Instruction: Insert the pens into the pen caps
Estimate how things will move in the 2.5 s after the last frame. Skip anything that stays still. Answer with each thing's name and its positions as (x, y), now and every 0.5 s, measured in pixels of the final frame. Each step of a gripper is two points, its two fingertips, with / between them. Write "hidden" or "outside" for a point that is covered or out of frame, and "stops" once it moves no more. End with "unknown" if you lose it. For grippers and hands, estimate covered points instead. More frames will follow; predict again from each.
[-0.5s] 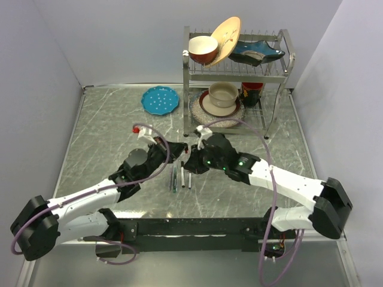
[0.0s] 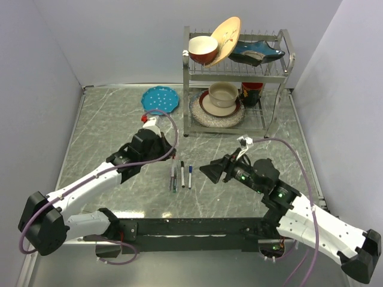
white pen with red cap: (173, 166) (161, 175) stops
robot's left gripper: (174, 150)/(174, 150) (162, 161)/(163, 161) (158, 164)/(167, 164) (152, 143)/(168, 146) (152, 150)/(165, 157) (152, 150)/(164, 157)
robot's right gripper: (200, 167)/(210, 162) (206, 168)/(217, 163) (208, 170)/(221, 166) (214, 162)/(228, 160) (215, 158)/(230, 156) (216, 157)/(231, 155)

